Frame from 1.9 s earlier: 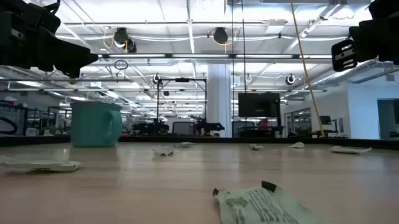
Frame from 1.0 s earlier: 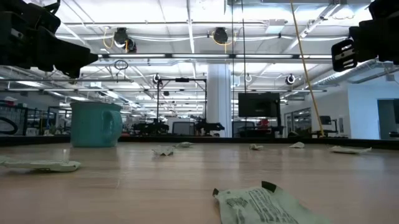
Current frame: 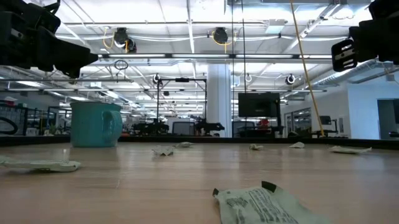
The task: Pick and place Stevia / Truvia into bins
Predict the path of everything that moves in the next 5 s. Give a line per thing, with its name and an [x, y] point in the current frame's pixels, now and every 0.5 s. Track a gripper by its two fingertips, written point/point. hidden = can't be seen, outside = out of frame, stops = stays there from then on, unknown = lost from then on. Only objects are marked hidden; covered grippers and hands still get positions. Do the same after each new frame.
robot's left gripper: [98, 58]/[90, 52] [98, 58]/[90, 52] [100, 60]/[93, 55] [104, 57]/[101, 51] [104, 42]/[100, 32] [101, 16]/[98, 3] outside outside outside outside outside
robot's right gripper: [362, 50]/[354, 54] [362, 50]/[354, 54] [362, 50]/[354, 54] [362, 51]/[354, 54] [348, 40]/[342, 44] [314, 9]/[311, 13] [275, 4]/[274, 8] [258, 16]/[258, 19] outside [325, 77]/[320, 80] [338, 137]/[336, 136]

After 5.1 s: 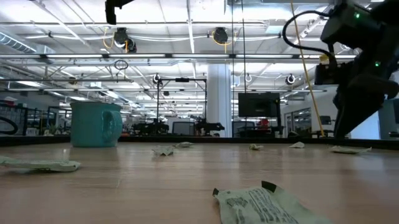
pale green sweetener packet: [350, 150] [349, 150] [344, 149] [341, 149] hidden hidden hidden hidden hidden hidden hidden
robot's right gripper: [338, 141]/[336, 141] [340, 157]/[339, 157] [336, 156]/[336, 156] [330, 144]/[330, 144] outside outside outside [342, 21]/[339, 30] outside outside/[215, 0] [204, 20]/[205, 24]

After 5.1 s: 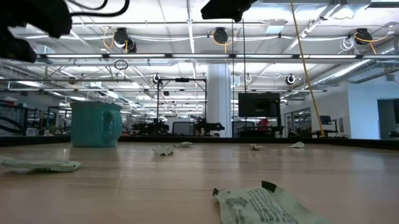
pale green sweetener packet: hidden hidden hidden hidden hidden hidden hidden hidden hidden [153, 80] [174, 68]
robot's left gripper: outside outside outside outside outside outside outside outside outside [140, 75]/[140, 75] [202, 21]/[202, 21]
robot's right gripper: [203, 18]/[204, 22] [203, 16]/[204, 20] [202, 15]/[204, 20] [202, 15]/[204, 21] [202, 15]/[204, 20] [202, 15]/[204, 20] [202, 15]/[204, 20] [203, 15]/[204, 20] [202, 11]/[204, 20] [214, 40]/[215, 52] [222, 30]/[220, 42]

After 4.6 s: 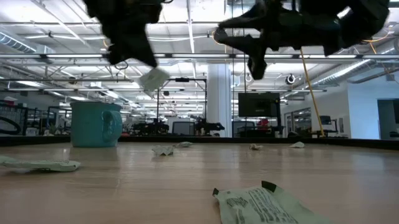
pale green sweetener packet: [153, 80] [180, 65] [206, 50] [219, 62] [212, 116] [207, 152] [209, 152] [212, 149] [210, 130] [241, 102] [374, 52]
robot's left gripper: [159, 64]/[159, 64] [204, 18]/[204, 18] [211, 10]/[211, 10] [219, 20]/[219, 19] [217, 19]/[217, 19] [217, 18]/[218, 16] [217, 19]/[217, 19] [216, 21]/[217, 18] stops
robot's right gripper: [219, 36]/[218, 47] [222, 21]/[220, 34] [219, 25]/[218, 36] [217, 25]/[216, 37] [222, 87]/[222, 96] [203, 154]/[204, 155] [208, 158]/[208, 158] [222, 170]/[218, 167] [213, 159]/[213, 160] [218, 96]/[218, 97] outside

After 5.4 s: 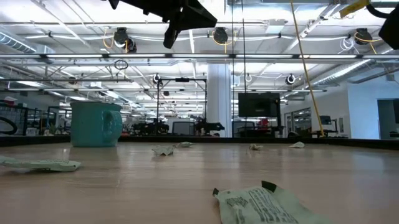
robot's right gripper: outside outside outside/[386, 84] outside/[389, 113] outside outside [383, 110]/[381, 111] outside outside [343, 88]/[338, 92] [311, 124]/[308, 122]

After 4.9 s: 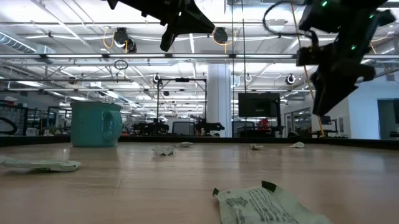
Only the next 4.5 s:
crumpled pale sweetener packet: [297, 146] [297, 146] [298, 146] [295, 144] [293, 130] [295, 85] hidden hidden hidden hidden
robot's right gripper: [318, 119]/[314, 118] [285, 137]/[292, 136] [295, 147]/[302, 145] [295, 153]/[302, 152] [289, 140]/[290, 140] [327, 49]/[328, 50] outside outside [353, 30]/[350, 44] outside

